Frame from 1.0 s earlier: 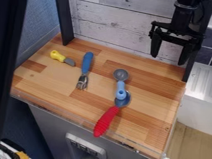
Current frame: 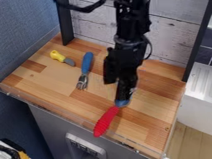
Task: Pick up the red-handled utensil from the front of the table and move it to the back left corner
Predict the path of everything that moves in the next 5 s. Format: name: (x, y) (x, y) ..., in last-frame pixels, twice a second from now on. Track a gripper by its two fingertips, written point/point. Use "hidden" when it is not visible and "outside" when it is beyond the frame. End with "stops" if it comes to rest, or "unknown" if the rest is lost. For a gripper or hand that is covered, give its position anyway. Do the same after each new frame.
red-handled spoon: (112, 115) (112, 115) (112, 114) (113, 115) (114, 118) (119, 118) (130, 107) (135, 79) (116, 37) (86, 15) (70, 21)
light blue-handled gray scoop: (121, 83) (121, 83) (122, 83) (123, 83) (125, 84) (125, 85) (128, 84) (118, 90) stops
black robot gripper: (109, 83)/(123, 100) (103, 98)/(122, 113) (103, 109)/(124, 124) (109, 114)/(124, 130) (111, 119)/(118, 127) (115, 118)/(126, 126) (122, 109)/(136, 114) (126, 85)/(143, 88) (110, 40)/(122, 46) (83, 17)/(93, 22) (66, 23)/(76, 27)

